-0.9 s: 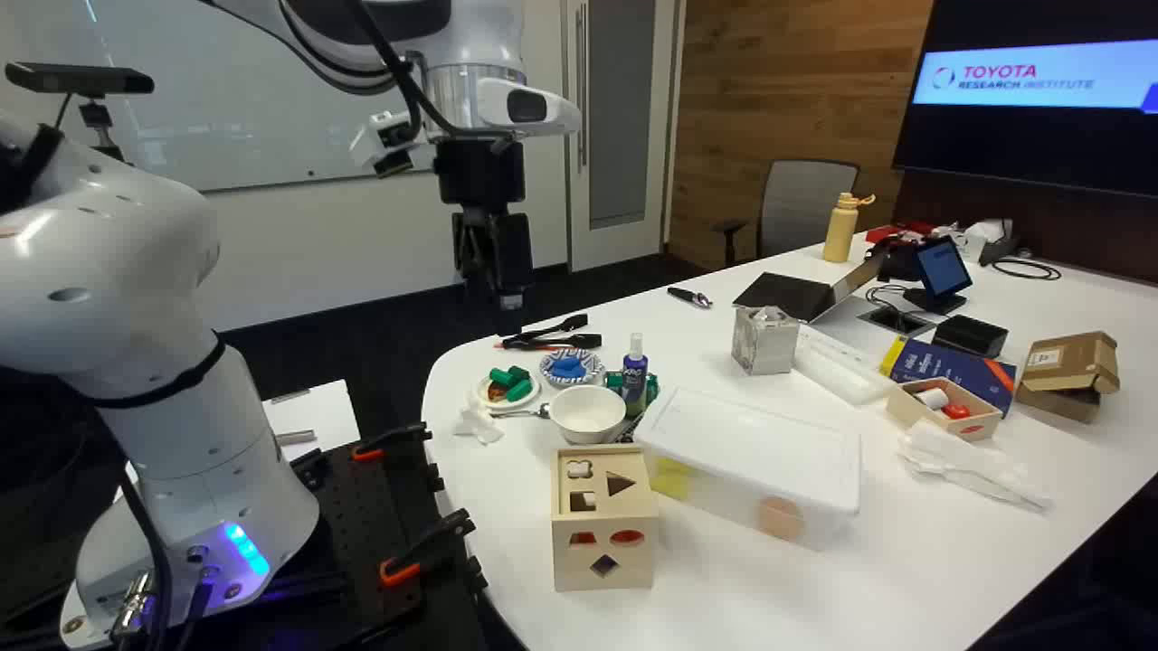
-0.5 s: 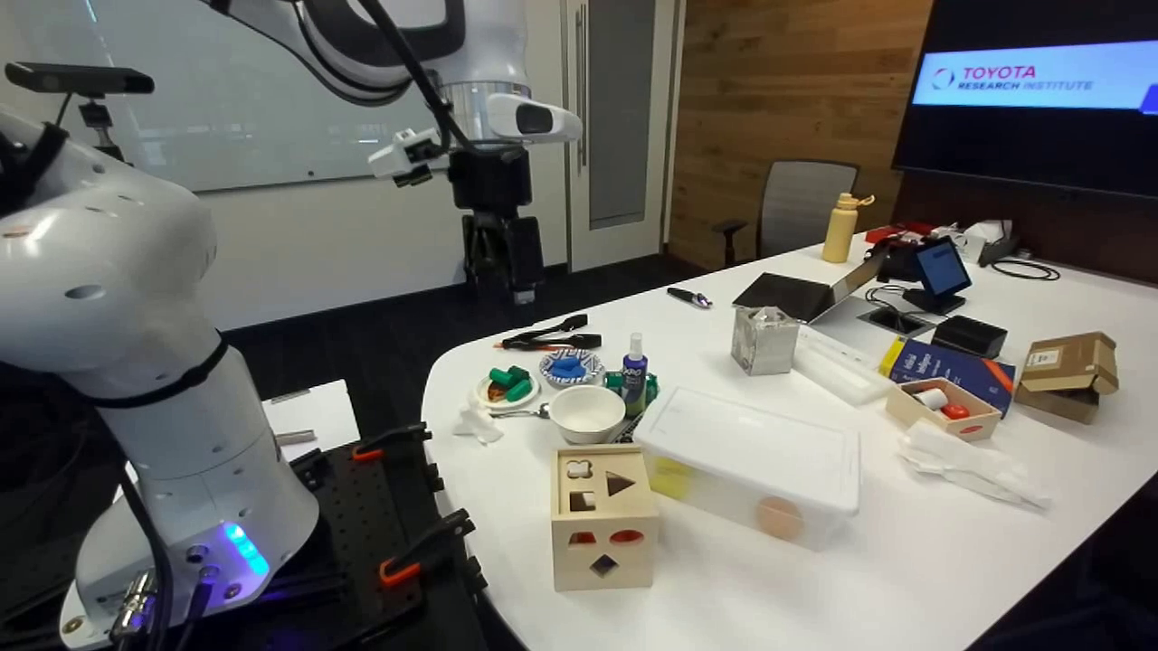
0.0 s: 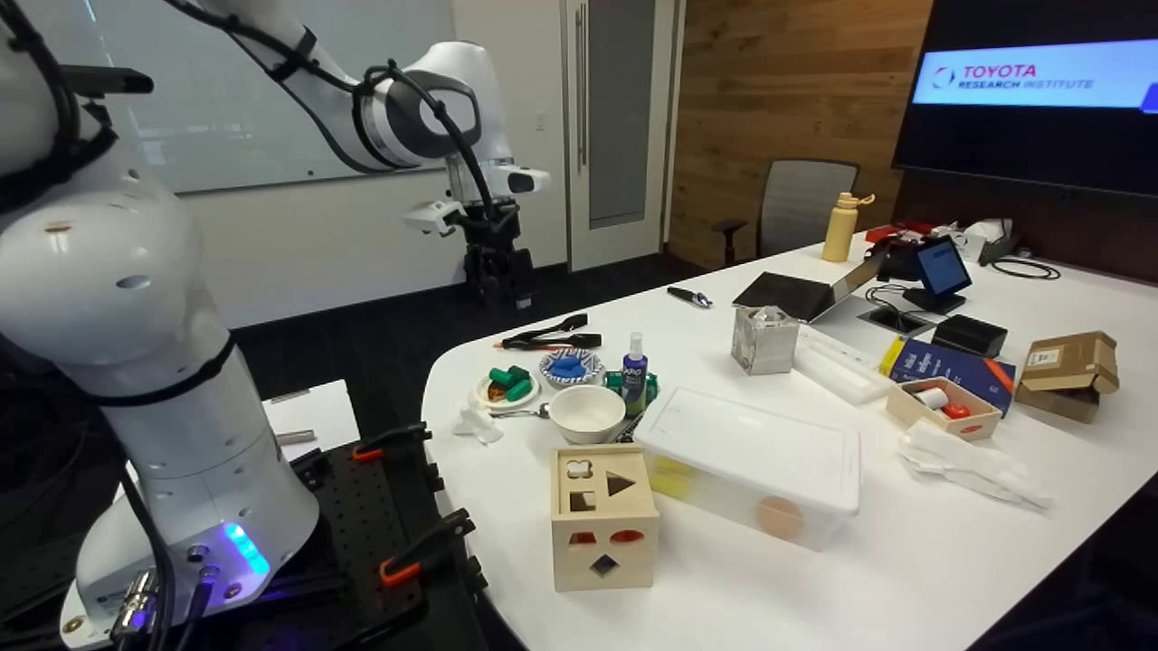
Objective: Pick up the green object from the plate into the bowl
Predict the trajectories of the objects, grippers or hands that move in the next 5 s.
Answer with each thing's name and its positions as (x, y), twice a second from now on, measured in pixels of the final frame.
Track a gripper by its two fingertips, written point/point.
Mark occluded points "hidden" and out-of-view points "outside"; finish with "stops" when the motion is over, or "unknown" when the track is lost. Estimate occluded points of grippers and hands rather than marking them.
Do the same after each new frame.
gripper: (525, 323)/(496, 312) (477, 337)/(456, 324) (471, 362)/(450, 346) (484, 389)/(463, 375) (500, 365)/(477, 356) (510, 361)/(491, 356) (510, 381)/(496, 372) (516, 387)/(506, 370) stops

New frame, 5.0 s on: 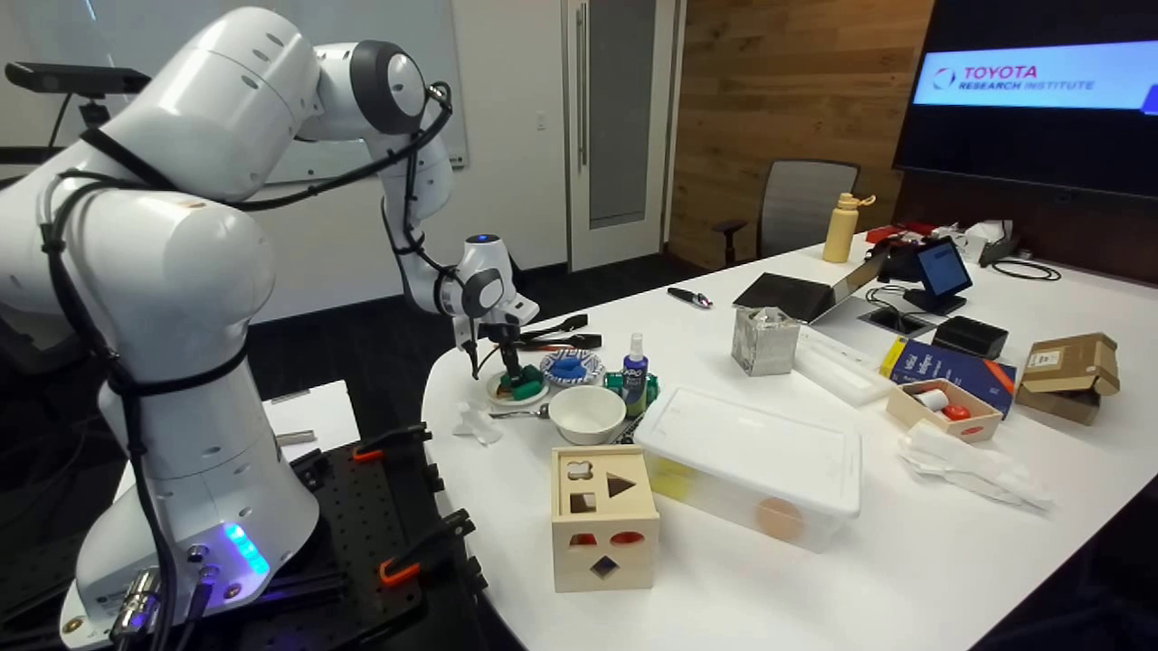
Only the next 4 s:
green block: (512, 376) (513, 375) (514, 373) (514, 368) (531, 357) (556, 369) (571, 387) (581, 404) (588, 416)
gripper: (518, 384)/(511, 363) (519, 384)/(514, 367) (522, 375)/(519, 368) (522, 376)/(520, 368) (536, 362)/(533, 356) (572, 373)/(569, 367) (576, 398)/(575, 392) (579, 409)/(579, 396) (565, 385)/(562, 369)

